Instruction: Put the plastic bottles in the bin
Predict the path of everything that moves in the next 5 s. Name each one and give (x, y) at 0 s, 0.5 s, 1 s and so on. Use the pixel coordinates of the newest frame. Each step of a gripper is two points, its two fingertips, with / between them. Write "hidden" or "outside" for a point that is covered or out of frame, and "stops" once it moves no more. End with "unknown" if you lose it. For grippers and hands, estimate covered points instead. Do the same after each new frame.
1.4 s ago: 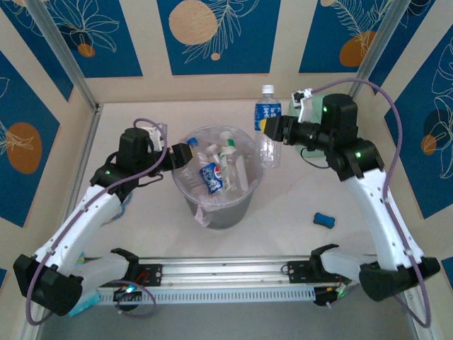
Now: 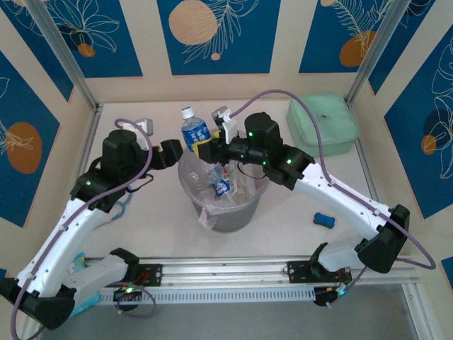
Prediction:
large clear bottle with blue label and white cap: (202, 146) (204, 154) (207, 162) (215, 155) (243, 136) (246, 135) (241, 139) (235, 139) (225, 125) (215, 110) (210, 112)
grey bin with plastic liner: (223, 179) (222, 179) (221, 178) (221, 178) (222, 178) (220, 178) (217, 178) stops
robot's left gripper: (159, 147)/(178, 144) (166, 144)/(184, 141) (167, 143)/(187, 138) (169, 140)/(189, 135) (174, 143)/(193, 140) (177, 143)/(195, 140) (180, 144)/(198, 141) (168, 137)/(181, 136) (182, 136)/(191, 134) (194, 133)/(201, 131) (198, 133)/(204, 132)
robot's right gripper: (195, 146)/(203, 140) (205, 168)/(213, 163) (203, 167)/(211, 162) (208, 158)/(216, 154) (247, 125)/(255, 121) (236, 132)/(241, 127) (232, 138)/(239, 133) (229, 138)/(235, 133) (210, 116)/(217, 110) (209, 106)/(217, 101) (200, 114)/(207, 110)

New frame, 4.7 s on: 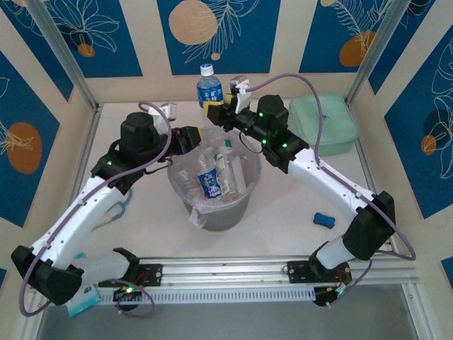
large clear bottle with blue label and white cap: (212, 105) (208, 117) (207, 129) (211, 146) (214, 162) (218, 176) stops
grey bin with plastic liner: (214, 178) (213, 180) (213, 182) (216, 183) (219, 185) (221, 186) stops
robot's left gripper: (195, 134)/(202, 133) (197, 133)/(205, 131) (178, 105)/(195, 104) (185, 101)/(203, 100) (186, 122)/(200, 121) (206, 141)/(217, 143) (218, 152)/(227, 154) (211, 147)/(227, 150) (169, 117)/(199, 123) (104, 168)/(133, 163) (115, 183)/(141, 178)
robot's right gripper: (207, 103)/(214, 99) (198, 118)/(205, 113) (199, 127)/(206, 123) (196, 152)/(205, 150) (215, 152)/(233, 147) (239, 152)/(252, 150) (232, 169)/(242, 166) (232, 162)/(242, 158) (269, 133)/(294, 132) (302, 173)/(327, 180) (301, 171)/(325, 178)

